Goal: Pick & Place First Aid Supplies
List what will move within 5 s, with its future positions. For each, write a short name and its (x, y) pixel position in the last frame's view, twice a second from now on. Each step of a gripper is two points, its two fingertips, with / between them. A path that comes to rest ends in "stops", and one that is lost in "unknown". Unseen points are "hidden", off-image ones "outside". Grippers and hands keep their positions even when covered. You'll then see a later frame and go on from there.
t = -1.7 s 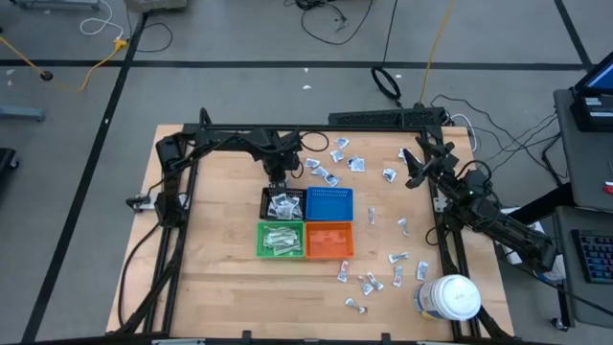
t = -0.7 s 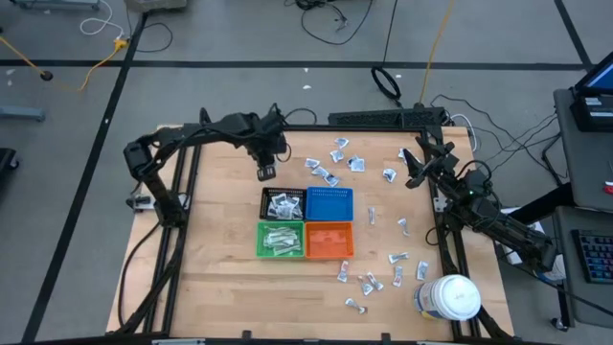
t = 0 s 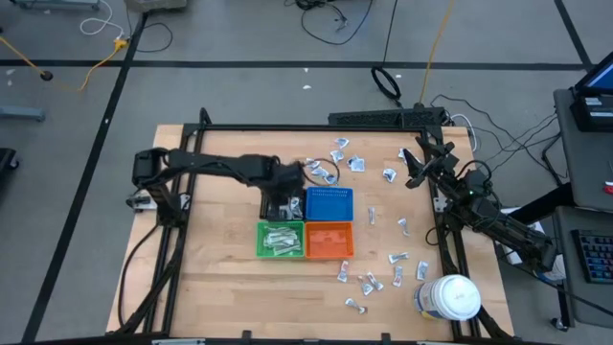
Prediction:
robot's left gripper: (287, 199)/(287, 199) (289, 203)/(290, 207) (289, 181)/(292, 198) (266, 164)/(270, 188) (243, 165)/(249, 188) (234, 162)/(240, 186) stops

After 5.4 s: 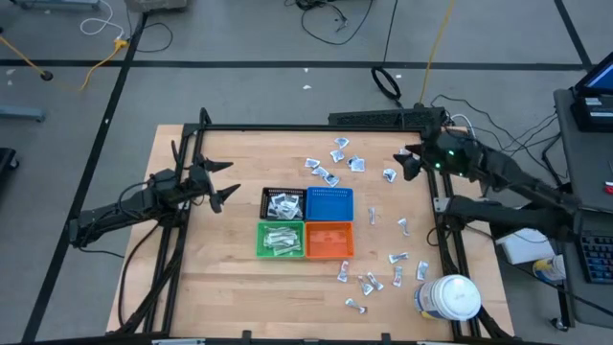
robot's right gripper: (396, 152)/(406, 144) (377, 185)/(386, 177) (391, 203)/(403, 195) (385, 229)/(396, 217) (376, 268)/(385, 253) (361, 297)/(369, 280) (357, 307)/(363, 290) (353, 315)/(358, 298) (354, 307)/(354, 305) (354, 304)/(354, 304) (361, 287)/(361, 287)

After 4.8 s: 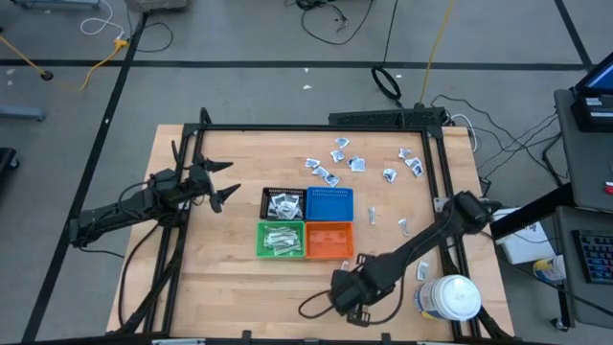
robot's right gripper: (358, 295)/(358, 295) (350, 269)/(350, 269) (334, 228)/(334, 228) (323, 236)/(323, 236) (323, 241)/(324, 232) (334, 243)/(327, 233) (342, 257)/(332, 250) (347, 278)/(336, 272) (348, 277)/(338, 273) (346, 274)/(337, 270) (341, 273)/(339, 273)

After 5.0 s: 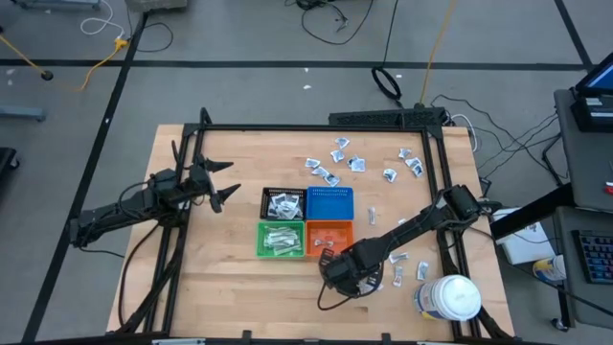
robot's right gripper: (341, 273)/(339, 273) (343, 274)/(343, 274) (338, 264)/(338, 264) (334, 244)/(334, 244) (325, 229)/(325, 229) (324, 235)/(324, 235) (323, 238)/(324, 231) (327, 239)/(334, 232) (344, 239)/(353, 234) (355, 270)/(365, 264) (355, 292)/(364, 285)

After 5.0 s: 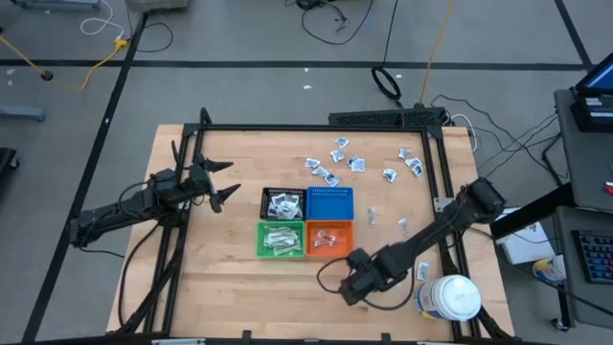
robot's right gripper: (355, 292)/(364, 285) (357, 291)/(366, 284) (357, 290)/(362, 285) (359, 287)/(359, 287) (367, 281)/(367, 281) (380, 264)/(380, 264) (350, 247)/(350, 247) (332, 234)/(332, 234) (331, 237)/(331, 237) (329, 240)/(330, 231) (329, 236)/(333, 228)

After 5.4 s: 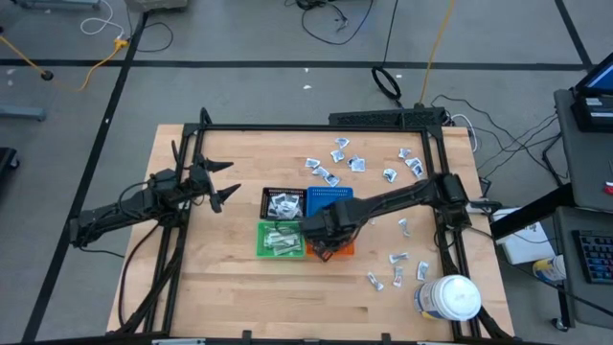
robot's right gripper: (335, 240)/(341, 233) (344, 259)/(351, 252) (365, 267)/(372, 261) (369, 279)/(376, 273) (370, 287)/(376, 281) (373, 283)/(374, 282) (375, 275)/(375, 275) (378, 258)/(378, 258) (354, 246)/(354, 246) (336, 238)/(336, 238) (330, 238)/(330, 238)

